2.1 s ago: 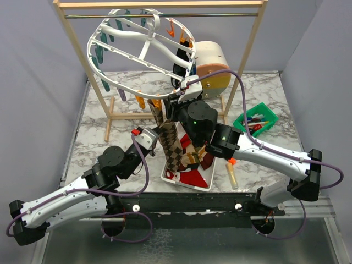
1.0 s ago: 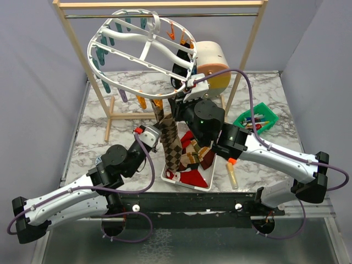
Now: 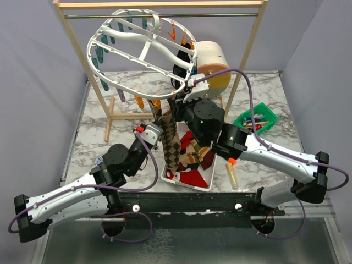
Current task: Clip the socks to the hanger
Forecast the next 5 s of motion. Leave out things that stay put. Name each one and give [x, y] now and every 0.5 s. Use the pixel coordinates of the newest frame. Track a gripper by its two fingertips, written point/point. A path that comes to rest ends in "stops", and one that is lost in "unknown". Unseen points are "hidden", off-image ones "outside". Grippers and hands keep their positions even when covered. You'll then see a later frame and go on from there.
robot's left gripper: [161, 119]/[161, 119] [161, 118]/[161, 118] [160, 117]/[160, 117] [161, 115]/[161, 115] [163, 112]/[163, 112] [163, 112]/[163, 112] [163, 111]/[163, 111] [163, 111]/[163, 111] [164, 111]/[164, 111] [161, 110]/[164, 111] [156, 109]/[163, 113]
robot's right gripper: [170, 98]/[173, 97] [169, 99]/[173, 98] [169, 99]/[173, 98] [169, 99]/[172, 98] [168, 100]/[171, 99] [167, 100]/[170, 99] [166, 101]/[169, 100] [163, 102]/[173, 99] [166, 102]/[183, 96] [179, 140]/[192, 128] [171, 138]/[186, 130]

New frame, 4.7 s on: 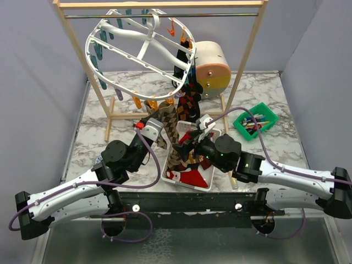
white oval clip hanger: [141, 53] [141, 53] [141, 53] [141, 53] [141, 52] [141, 51] [141, 51] [139, 48] [143, 43] [150, 40] [153, 40]
brown argyle sock: [172, 136] [171, 134] [170, 133] [167, 129] [164, 122] [164, 122] [164, 125] [160, 124] [139, 116] [121, 107] [123, 104]
brown argyle sock: [157, 125] [157, 125] [155, 124] [154, 124] [151, 124] [149, 122] [149, 123] [142, 119] [125, 110] [112, 100] [113, 97]
robot's left gripper: [160, 110]/[163, 111] [148, 111]/[159, 117] [135, 120]/[147, 125] [135, 121]/[148, 127] [136, 121]/[149, 127] [138, 115]/[153, 122] [155, 106]/[171, 114] [164, 97]/[181, 103] [141, 87]/[157, 87] [140, 86]/[157, 86] [163, 85]/[179, 89]
robot's right gripper: [173, 144]/[187, 133] [169, 139]/[182, 132] [162, 125]/[165, 123] [157, 113]/[161, 112] [153, 106]/[156, 105] [160, 128]/[166, 124] [182, 137]/[189, 131] [194, 148]/[201, 142] [198, 148]/[206, 143] [200, 147]/[207, 142] [201, 148]/[209, 143]

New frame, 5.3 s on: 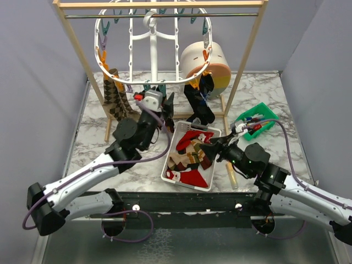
white oval clip hanger: [153, 40] [151, 42] [149, 42] [149, 42] [143, 43] [140, 45] [142, 46] [144, 45] [145, 45] [142, 47] [139, 52]
brown argyle sock: [123, 104] [130, 109] [134, 115] [136, 116] [141, 114] [146, 116] [147, 117] [144, 117] [140, 117] [152, 117] [168, 121]
brown argyle sock: [112, 96] [114, 103] [117, 106] [118, 107] [123, 110] [127, 115] [128, 117] [125, 114] [124, 110] [137, 114] [162, 119]
robot's left gripper: [157, 86]/[173, 91] [107, 105]/[127, 106] [98, 116]/[125, 117] [106, 121]/[131, 124] [125, 127]/[147, 130] [141, 131]/[161, 137] [147, 130]/[166, 139] [146, 128]/[165, 139] [137, 130]/[157, 139] [132, 130]/[152, 138] [122, 121]/[144, 125]
robot's right gripper: [200, 144]/[209, 139] [176, 100]/[184, 100] [158, 90]/[162, 96] [158, 81]/[160, 86] [174, 71]/[174, 75] [188, 68]/[190, 75] [176, 88]/[178, 94] [158, 88]/[160, 96] [155, 82]/[157, 87] [171, 73]/[171, 76] [184, 64]/[184, 68]

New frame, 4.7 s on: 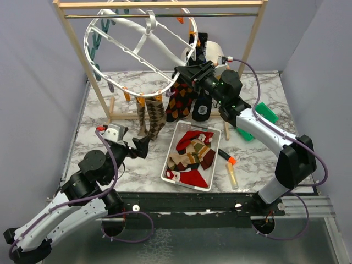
brown argyle sock: [156, 117] [172, 122] [174, 119] [175, 118] [175, 117] [175, 117] [175, 117] [173, 119] [174, 117] [176, 113] [177, 113]
brown argyle sock: [142, 116] [169, 120] [170, 119] [171, 118] [171, 117] [171, 117] [171, 117] [169, 119] [170, 117] [173, 115] [174, 115]
robot's left gripper: [129, 128]/[150, 135] [123, 114]/[143, 116] [118, 107]/[128, 106] [131, 96]/[136, 93] [130, 101]/[133, 95] [134, 98]/[139, 92] [133, 88]/[137, 84] [140, 82]/[142, 79] [145, 80]/[148, 77] [154, 77]/[157, 75] [155, 77]/[158, 74]
robot's right gripper: [179, 68]/[179, 71] [185, 61]/[185, 64] [187, 57]/[188, 61] [188, 54]/[189, 58] [189, 54]/[189, 58] [188, 54]/[189, 58] [188, 54]/[189, 59] [200, 56]/[203, 64] [212, 66]/[214, 73] [189, 80]/[190, 87] [177, 83]/[178, 91]

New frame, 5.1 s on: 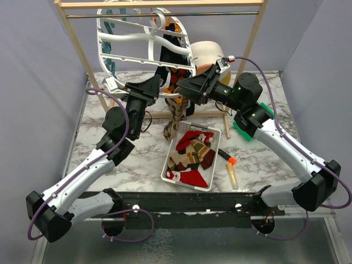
brown argyle sock: [177, 113] [177, 113] [176, 111] [178, 109] [180, 106] [186, 102] [194, 100] stops
brown argyle sock: [174, 115] [174, 115] [172, 114] [174, 112] [179, 110] [184, 107] [194, 103] stops
robot's left gripper: [155, 77]/[158, 74] [154, 76]/[157, 74] [152, 76]/[155, 74] [144, 85]/[151, 80] [125, 94]/[132, 88] [124, 94]/[133, 88] [128, 87]/[135, 82] [133, 81]/[137, 78] [133, 80]/[136, 78] [134, 80]/[137, 78] [134, 84]/[137, 82]
robot's right gripper: [177, 83]/[178, 91] [174, 92]/[175, 99] [169, 91]/[170, 98] [170, 88]/[171, 92] [181, 84]/[182, 88] [196, 77]/[196, 80] [202, 71]/[203, 75] [201, 71]/[203, 78] [209, 74]/[210, 83] [194, 83]/[196, 91] [191, 84]/[191, 88]

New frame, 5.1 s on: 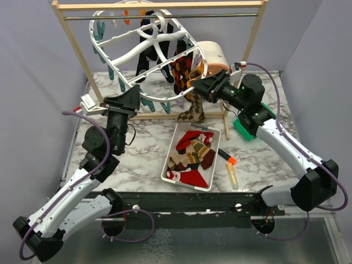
white oval clip hanger: [149, 52] [150, 52] [145, 56] [146, 58] [153, 59] stops
brown argyle sock: [195, 100] [199, 97] [198, 96] [199, 97] [207, 101] stops
brown argyle sock: [195, 104] [200, 101] [201, 102] [202, 102] [206, 105] stops
robot's left gripper: [134, 87]/[137, 84] [131, 96]/[138, 90] [130, 97]/[138, 91] [129, 101]/[139, 94] [130, 113]/[142, 105] [128, 119]/[144, 112] [128, 127]/[146, 125] stops
robot's right gripper: [192, 82]/[192, 86] [200, 75]/[201, 79] [204, 70]/[205, 75] [206, 69]/[208, 78] [218, 75]/[224, 83] [225, 97]/[236, 99] [195, 144]/[204, 137] [186, 152]/[195, 146] [194, 148]/[202, 145] [197, 148]/[202, 146] [200, 147]/[200, 147]

